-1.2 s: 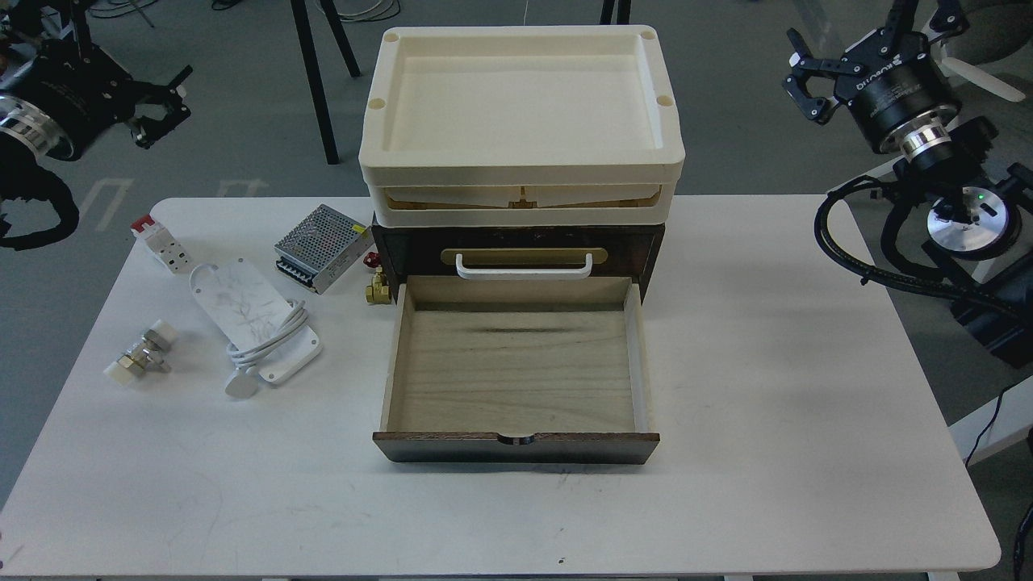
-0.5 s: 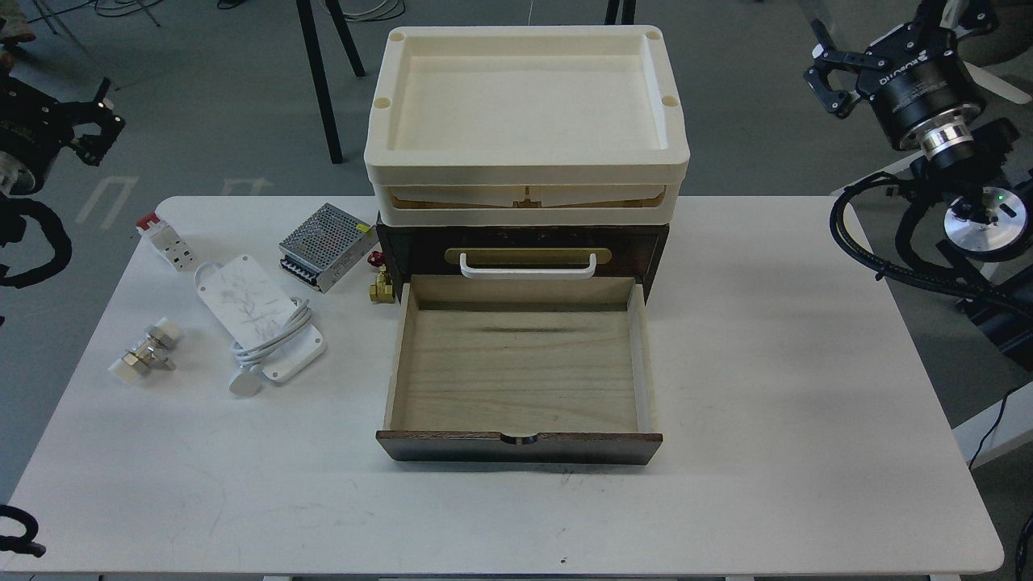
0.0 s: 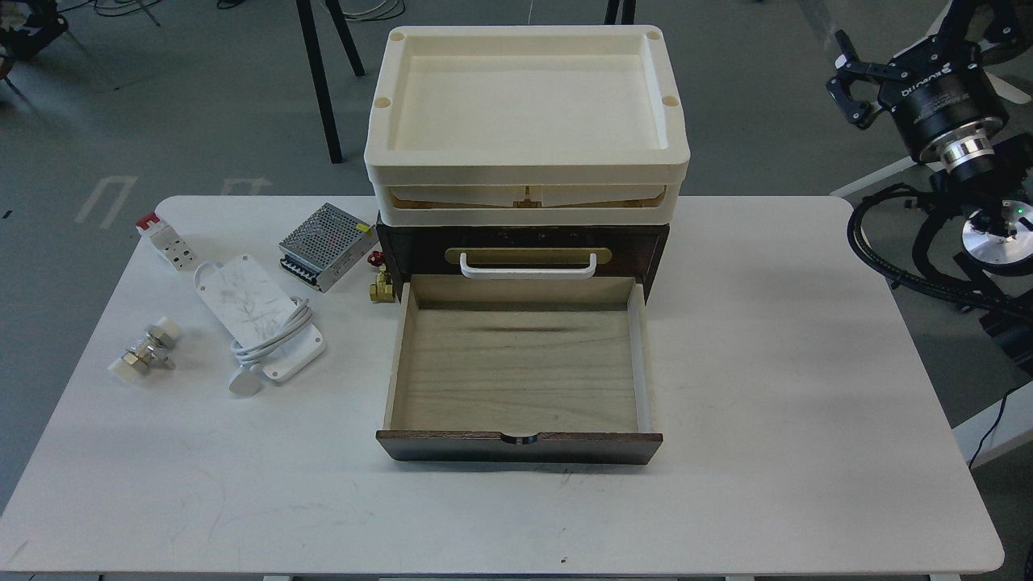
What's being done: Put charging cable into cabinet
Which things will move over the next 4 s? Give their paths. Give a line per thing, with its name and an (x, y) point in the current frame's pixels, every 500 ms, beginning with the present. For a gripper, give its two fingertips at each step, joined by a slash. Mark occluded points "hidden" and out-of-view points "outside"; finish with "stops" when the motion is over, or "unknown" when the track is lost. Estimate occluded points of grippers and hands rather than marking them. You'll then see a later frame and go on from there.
white power strip with coiled cable: (257, 323) (257, 323) (257, 323) (257, 323) (257, 323) (257, 324) (307, 324) (419, 329) (459, 344)
robot's left gripper: outside (297, 192)/(238, 174) (298, 323)/(248, 280) (294, 331)/(251, 302) (292, 353)/(255, 329) (273, 337)/(272, 336) (249, 316)/(248, 315) (421, 328)/(420, 327) (452, 341)/(450, 340)
robot's right gripper: outside/(848, 36) outside/(898, 53) outside/(940, 83) outside/(942, 84) outside/(942, 85) outside/(942, 87) outside/(945, 90) outside/(955, 96) outside/(952, 107)

